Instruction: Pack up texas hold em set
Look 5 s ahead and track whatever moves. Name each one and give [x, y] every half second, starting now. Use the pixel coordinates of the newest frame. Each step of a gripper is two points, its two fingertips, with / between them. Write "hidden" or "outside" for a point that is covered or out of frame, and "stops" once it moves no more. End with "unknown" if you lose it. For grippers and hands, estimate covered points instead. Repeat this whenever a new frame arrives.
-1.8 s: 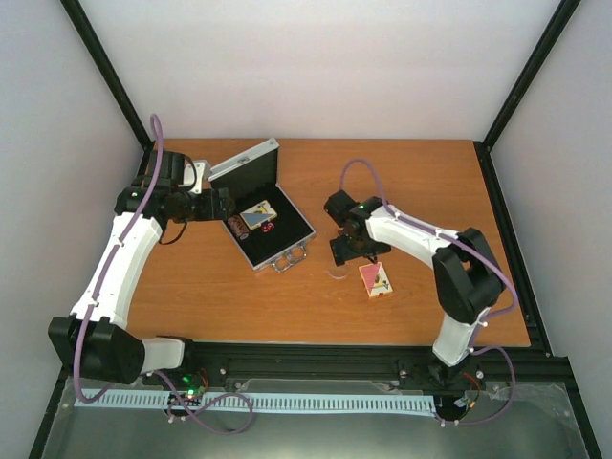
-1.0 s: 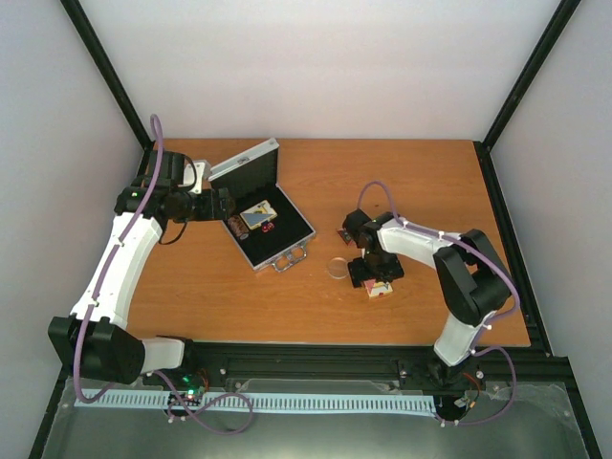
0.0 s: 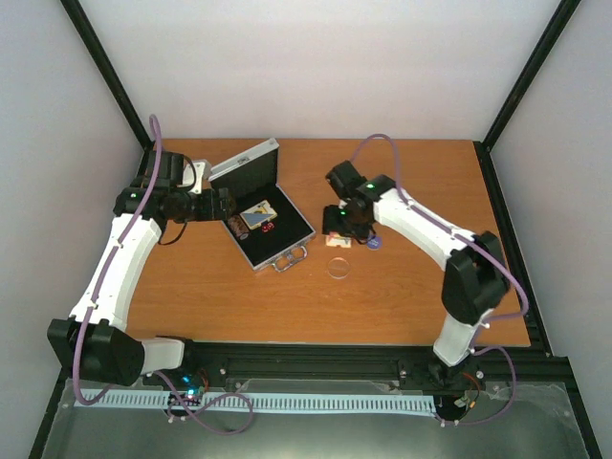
red card deck: [338, 237] [283, 216] [271, 226] [267, 232] [268, 235] [269, 236] [271, 235] [272, 234] [272, 234] [272, 235] [275, 238]
robot's left gripper: [201, 208]/[235, 205] [196, 204]/[231, 202] [191, 194]/[227, 192] [190, 192]/[226, 191] [191, 195]/[227, 194] stops
robot's right gripper: [325, 231]/[348, 234] [272, 204]/[292, 215] [258, 218]/[277, 231] [259, 222]/[276, 237] [262, 226]/[277, 242] [258, 224]/[277, 245] [260, 221]/[285, 242] [262, 215]/[291, 223] [264, 215]/[292, 216] [264, 207]/[292, 204] [280, 219]/[307, 212]

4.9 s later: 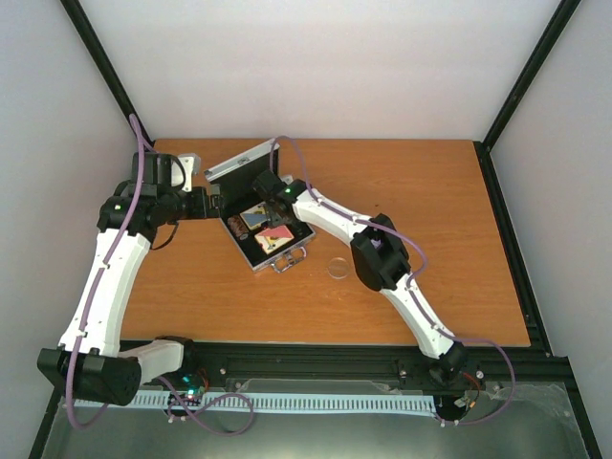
clear round dealer button: [338, 268] [338, 268] [338, 268] [338, 268] [338, 268] [339, 268] [330, 257] [298, 231] [270, 218] [254, 217] [254, 217]
robot's right gripper: [278, 218]/[305, 211] [284, 222]/[311, 214] [277, 219]/[307, 209] [317, 264]/[350, 252] [326, 274]/[358, 267] [328, 270]/[349, 265] [327, 265]/[348, 260] [288, 231]/[308, 228] [259, 212]/[278, 213] [243, 214]/[264, 216] [241, 214]/[270, 216]

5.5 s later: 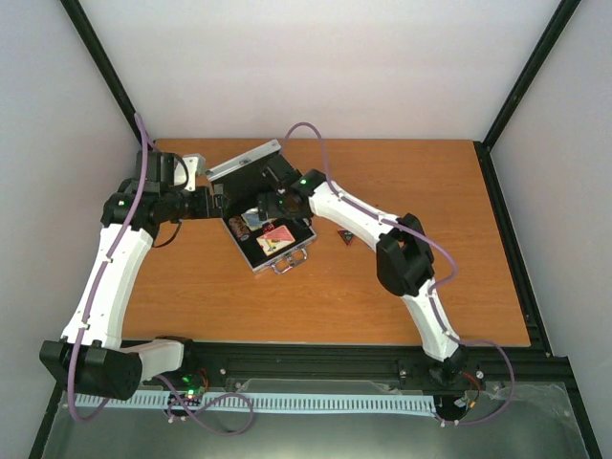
black and red triangular token: [347, 235] [347, 235] [347, 235] [347, 235] [347, 236] [347, 237] [350, 239] [350, 239] [350, 239] [347, 240] [328, 225]
robot's right gripper: [263, 212]/[296, 211] [326, 230]/[360, 229] [334, 233]/[366, 230] [333, 229]/[365, 225] [333, 231]/[360, 228] [336, 231]/[358, 229] [334, 230]/[363, 228] [336, 238]/[367, 235] [335, 239]/[364, 235] [338, 238]/[359, 236] [332, 226]/[353, 224]

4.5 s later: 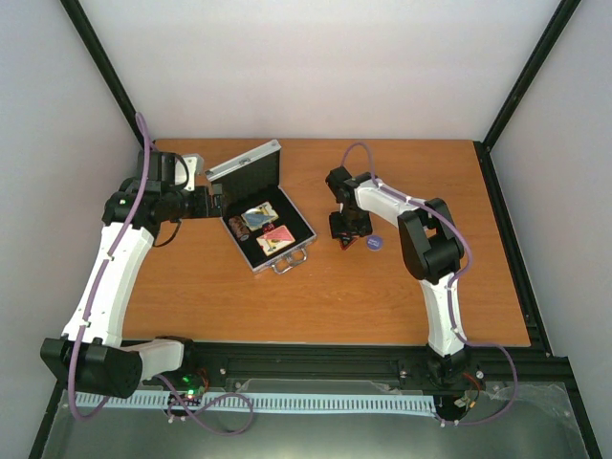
black and red triangular token: [347, 240] [327, 224] [302, 214] [279, 217] [275, 219] [271, 220] stops
robot's right gripper: [338, 238]/[359, 236] [331, 225]/[352, 223] [287, 207]/[308, 207] [268, 211]/[288, 212] [263, 215]/[282, 217] [254, 213]/[282, 215] [260, 204]/[291, 205] [332, 229]/[366, 229] [360, 243]/[393, 245] [358, 246]/[389, 246] [362, 243]/[387, 244]

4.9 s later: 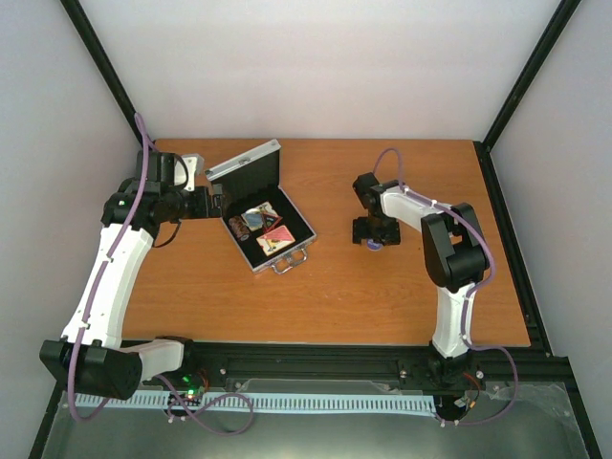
blue round blind button: [374, 242] [374, 242] [374, 242] [374, 243] [377, 247] [342, 220] [294, 219] [279, 224] [276, 231] [274, 235] [274, 235]
robot's left gripper: [194, 201]/[230, 199] [194, 201]/[230, 199] [194, 202]/[230, 200] [193, 202]/[229, 201] [193, 202]/[229, 200] [193, 202]/[229, 200] [193, 202]/[229, 200] [194, 202]/[229, 201] [194, 202]/[229, 200] [191, 195]/[227, 193] [196, 168]/[231, 163]
robot's right gripper: [361, 243]/[388, 244] [363, 244]/[384, 245] [363, 244]/[384, 245] [367, 244]/[382, 245] [369, 247]/[385, 248] [332, 217]/[347, 217] [279, 219]/[294, 218] [264, 234]/[279, 234] [256, 233]/[282, 232] [260, 230]/[292, 227] [300, 201]/[333, 204]

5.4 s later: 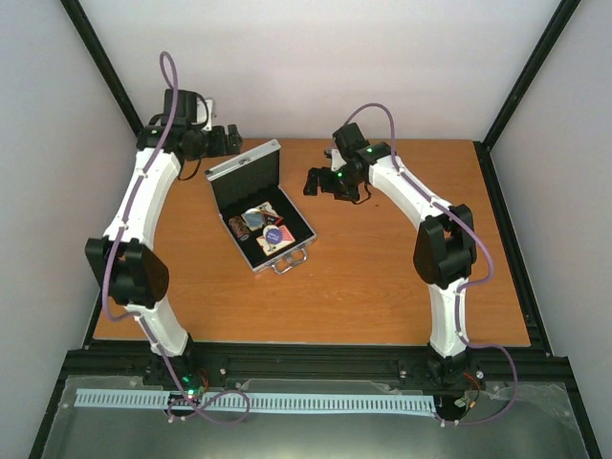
aluminum poker case: [262, 208] [262, 208] [265, 217] [268, 225] stops
robot's left gripper: [207, 146]/[241, 141] [228, 139]/[257, 133] [239, 164]/[265, 155] [243, 169]/[266, 159] [263, 207]/[285, 199] [266, 225]/[287, 216] [267, 232]/[288, 221] stops
robot's right gripper: [305, 193]/[335, 198] [311, 211]/[336, 217] [321, 216]/[346, 223] [323, 224]/[348, 231] [310, 249]/[330, 253] [284, 267]/[305, 269] [278, 261]/[300, 260] [276, 258]/[299, 257] [274, 259]/[297, 257] stops

